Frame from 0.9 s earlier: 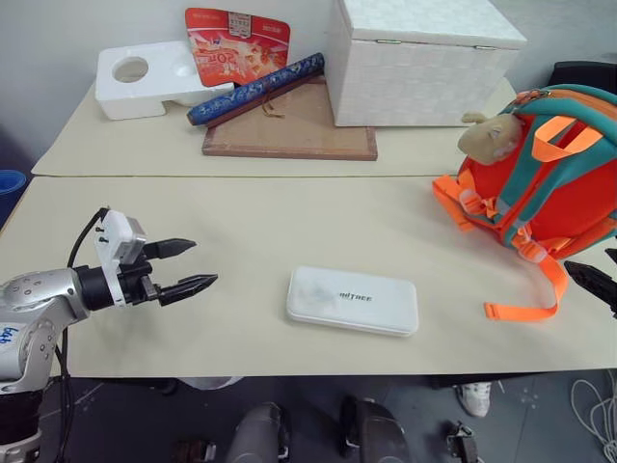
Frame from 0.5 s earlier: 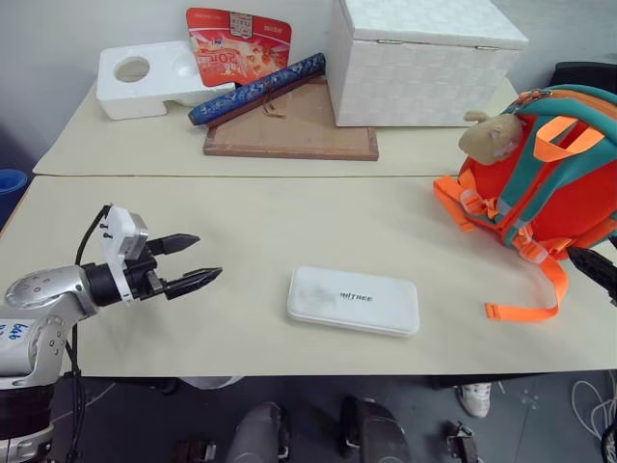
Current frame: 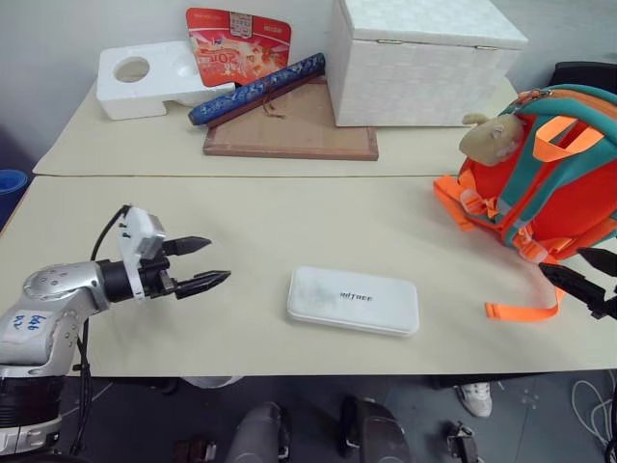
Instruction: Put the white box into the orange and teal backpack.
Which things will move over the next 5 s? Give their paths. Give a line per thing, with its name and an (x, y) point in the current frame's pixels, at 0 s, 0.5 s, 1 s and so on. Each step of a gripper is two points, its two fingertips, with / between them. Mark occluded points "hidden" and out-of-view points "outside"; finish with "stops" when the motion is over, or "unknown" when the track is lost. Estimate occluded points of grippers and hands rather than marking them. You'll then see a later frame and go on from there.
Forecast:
white box: (354, 301) (354, 301) (354, 301) (360, 297) (362, 296) (359, 294) (356, 286) (331, 255) (310, 210) (291, 163) (273, 116)
orange and teal backpack: (549, 171) (549, 171) (549, 171) (549, 171) (549, 171) (549, 171) (549, 171) (549, 171) (544, 172) (539, 173) (533, 174)
beige plush zipper charm: (491, 138) (491, 138) (491, 138) (491, 138) (491, 138) (491, 138) (491, 138) (491, 138) (478, 142) (462, 147) (446, 152)
left gripper: (211, 241)/(231, 273) (248, 266)/(259, 285) (284, 291)/(286, 296) (284, 292)/(286, 301) (287, 295)/(291, 298) (307, 295)/(314, 291) (320, 283)/(326, 278) (295, 254)/(300, 249) (270, 216)/(276, 211) (248, 177)/(253, 171) (226, 138)/(230, 130)
right gripper: (539, 263)/(577, 250) (484, 286)/(505, 278) (430, 310)/(433, 307) (421, 296)/(423, 293) (422, 295)/(424, 291) (420, 297)/(422, 293) (417, 295)/(419, 291) (480, 274)/(496, 262) (482, 252)/(498, 241) (463, 230)/(475, 224) (444, 208)/(453, 207)

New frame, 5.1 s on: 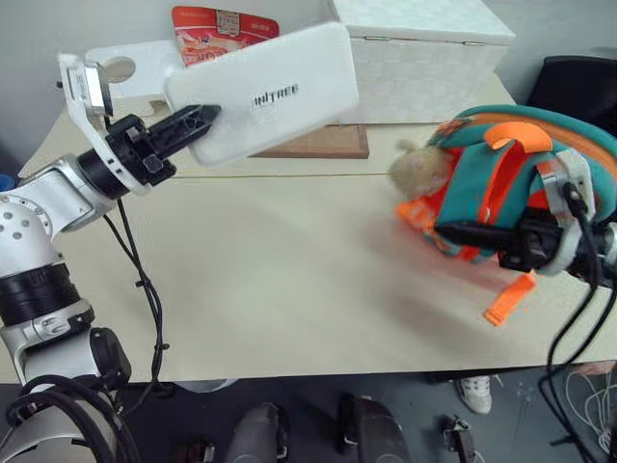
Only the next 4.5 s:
white box: (262, 94) (304, 128) (340, 154) (366, 184) (419, 205) (455, 206) hidden hidden hidden hidden
orange and teal backpack: (521, 183) (478, 220) (485, 217) (488, 224) (492, 224) (492, 217) (491, 216) (483, 220) (473, 223) (472, 222)
beige plush zipper charm: (420, 172) (388, 217) (402, 216) (400, 225) (404, 227) (409, 216) (407, 211) (382, 183) (344, 173) (333, 247)
left gripper: (217, 117)/(221, 109) (246, 146)/(252, 140) (284, 152)/(291, 158) (322, 171)/(326, 190) (383, 190)/(383, 214) (386, 174)/(386, 209) (367, 162)/(370, 212) (381, 159)/(383, 204) (339, 159)/(339, 182) (330, 242)/(330, 256)
right gripper: (434, 228)/(443, 226) (450, 281)/(457, 273) (470, 273)/(476, 266) (465, 281)/(471, 274) (453, 275)/(460, 268) (441, 267)/(449, 260) (437, 269)/(445, 263) (449, 276)/(457, 269) (469, 280)/(476, 274) (468, 274)/(474, 268)

